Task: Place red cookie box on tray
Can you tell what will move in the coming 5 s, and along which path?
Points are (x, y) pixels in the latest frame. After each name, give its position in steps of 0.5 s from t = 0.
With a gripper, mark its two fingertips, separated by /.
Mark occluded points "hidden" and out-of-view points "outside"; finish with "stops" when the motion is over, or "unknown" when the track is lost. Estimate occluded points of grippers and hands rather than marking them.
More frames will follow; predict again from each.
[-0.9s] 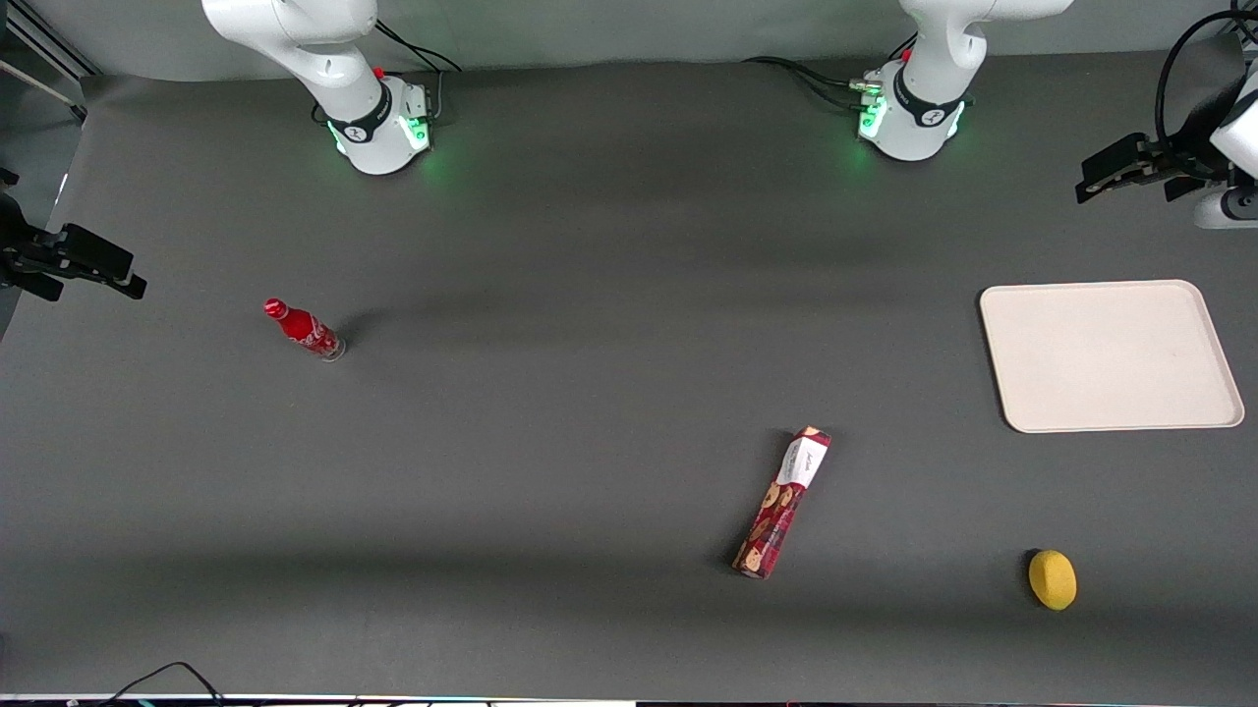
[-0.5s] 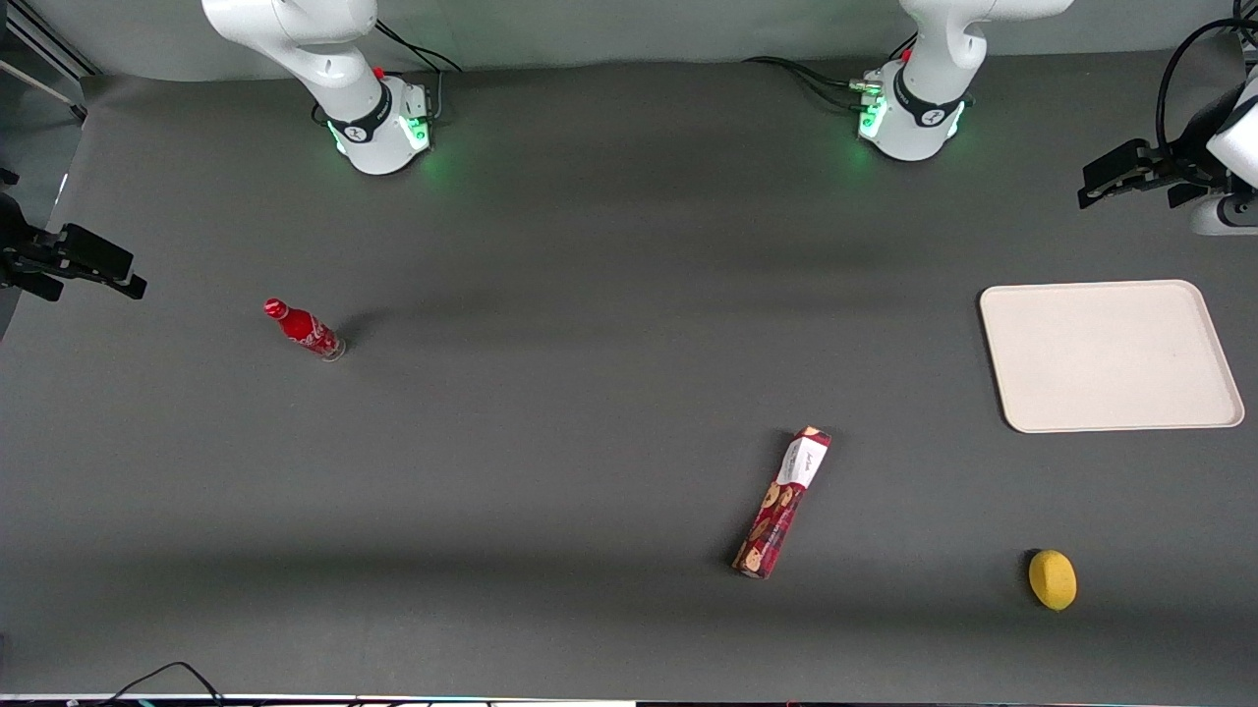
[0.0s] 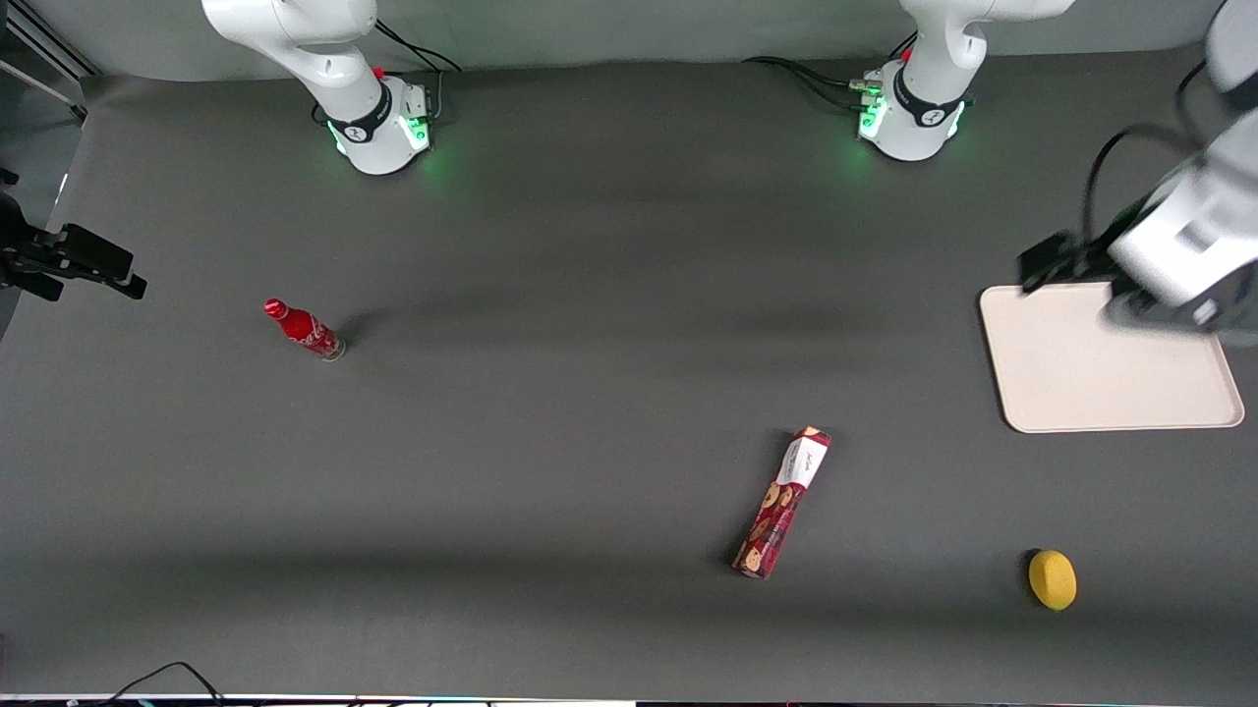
red cookie box: (782, 503) (782, 503) (782, 503) (784, 503) (883, 479) (999, 449) (1136, 399) (1243, 357) (1214, 353) (1205, 344) (1205, 344)
right gripper: (1020, 277)/(1024, 293) (847, 417)/(851, 433) (774, 460)/(796, 472) (766, 471)/(797, 477) (858, 445)/(878, 455) (968, 412)/(975, 427) (1107, 363)/(1112, 376) (1216, 321)/(1220, 333) (1192, 318)/(1195, 330) (1191, 309)/(1195, 321) (1162, 272)/(1165, 285)

